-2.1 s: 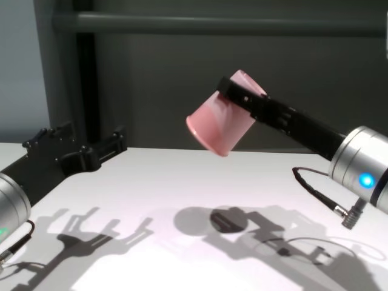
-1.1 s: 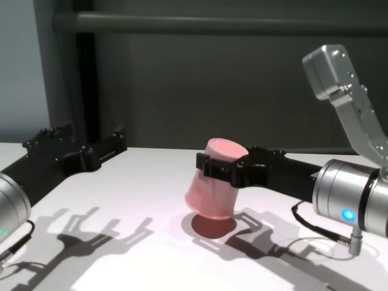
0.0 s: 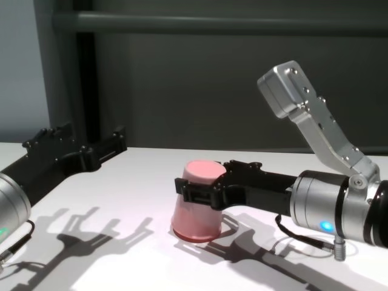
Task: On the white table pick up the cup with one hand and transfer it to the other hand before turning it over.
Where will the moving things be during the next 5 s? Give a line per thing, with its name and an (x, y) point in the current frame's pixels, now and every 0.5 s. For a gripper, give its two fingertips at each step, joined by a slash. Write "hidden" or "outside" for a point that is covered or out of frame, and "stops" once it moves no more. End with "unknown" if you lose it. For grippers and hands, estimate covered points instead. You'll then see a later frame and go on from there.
robot's right gripper: (179, 182)/(209, 169) (176, 187)/(211, 172) (175, 187)/(214, 171) (175, 174)/(214, 158) (177, 136)/(218, 123) (208, 113)/(252, 102) (258, 121)/(306, 110) (288, 130)/(339, 119) (301, 140)/(354, 128) (308, 145)/(362, 133) (312, 145)/(366, 134)

